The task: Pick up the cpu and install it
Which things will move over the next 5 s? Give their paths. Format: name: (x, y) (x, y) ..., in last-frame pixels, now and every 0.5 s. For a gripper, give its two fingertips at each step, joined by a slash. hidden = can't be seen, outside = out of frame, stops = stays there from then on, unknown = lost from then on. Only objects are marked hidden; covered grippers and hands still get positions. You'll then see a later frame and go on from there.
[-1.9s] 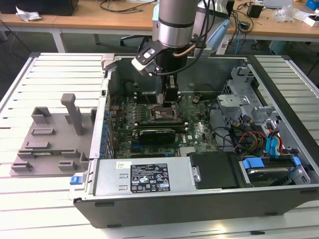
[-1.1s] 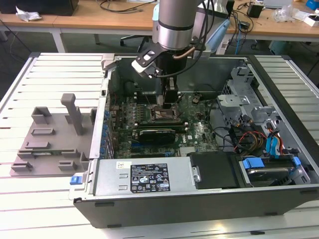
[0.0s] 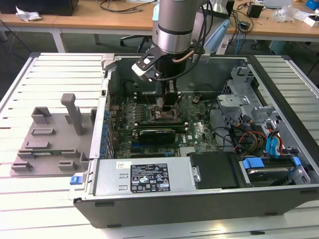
square silver CPU: (165, 103) (165, 104) (165, 105) (165, 106) (165, 107) (165, 107) (164, 108) (164, 109) stops
gripper: (166, 111)/(164, 100) (166, 112)/(164, 101) (166, 113)/(164, 102) (166, 113)/(164, 103) (165, 114)/(164, 104) (165, 115)/(164, 105) (165, 116)/(163, 106) (165, 117)/(163, 107) (164, 118)/(163, 108) stops

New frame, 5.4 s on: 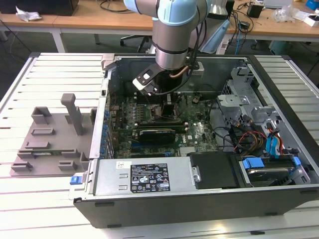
gripper: (164, 119)/(163, 109) (164, 120)/(163, 108) (164, 119)/(163, 108) (164, 119)/(163, 108) (165, 116)/(163, 105) (164, 114)/(163, 107) (164, 112)/(164, 111) (164, 112)/(164, 112) (164, 113)/(164, 113) (164, 114)/(163, 114) (166, 113)/(166, 113)

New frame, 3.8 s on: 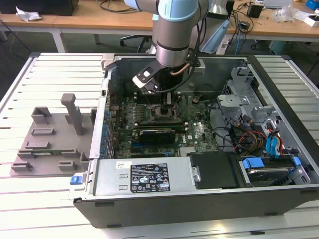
gripper: (164, 113)/(164, 113) (163, 114)/(163, 114) (165, 114)/(165, 114) (167, 111)/(167, 111) (167, 106)/(167, 106) (168, 103)/(168, 103) (168, 98)/(168, 97) (169, 94)/(169, 94) (169, 91)/(169, 91) (170, 87)/(170, 87) (170, 84)/(170, 83)

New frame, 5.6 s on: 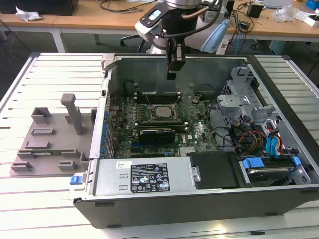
gripper: (171, 80)/(171, 80) (171, 77)/(171, 77) (171, 77)/(171, 77) (171, 77)/(171, 77) (171, 74)/(171, 74) (175, 74)/(175, 74) (180, 75)/(180, 75) (183, 75)/(183, 75) stops

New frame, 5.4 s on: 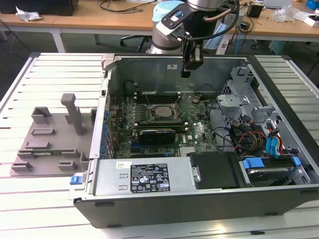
gripper: (184, 78)/(184, 77) (184, 78)/(184, 78) (184, 80)/(184, 79) (184, 81)/(184, 81) (184, 82)/(184, 82) (183, 84)/(183, 84) (183, 86)/(183, 86) (182, 88)/(182, 88) (184, 89)/(184, 89) (186, 91)/(186, 91) (188, 93)/(188, 93)

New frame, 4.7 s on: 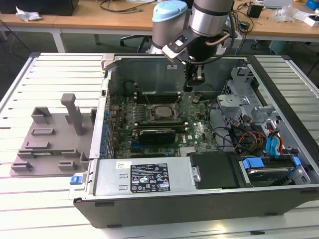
metal CPU socket load plate: (182, 105) (182, 105) (182, 105) (182, 105) (182, 105) (182, 105) (171, 109) (164, 112) stops
gripper: (187, 92)/(187, 91) (189, 93)/(188, 93) (189, 94)/(189, 94) (190, 95)/(190, 95) (192, 96)/(192, 96) (192, 99)/(192, 98) (181, 100)/(181, 100) (177, 100)/(177, 100) (175, 100)/(175, 100) (173, 102)/(173, 102) (169, 104)/(168, 104)

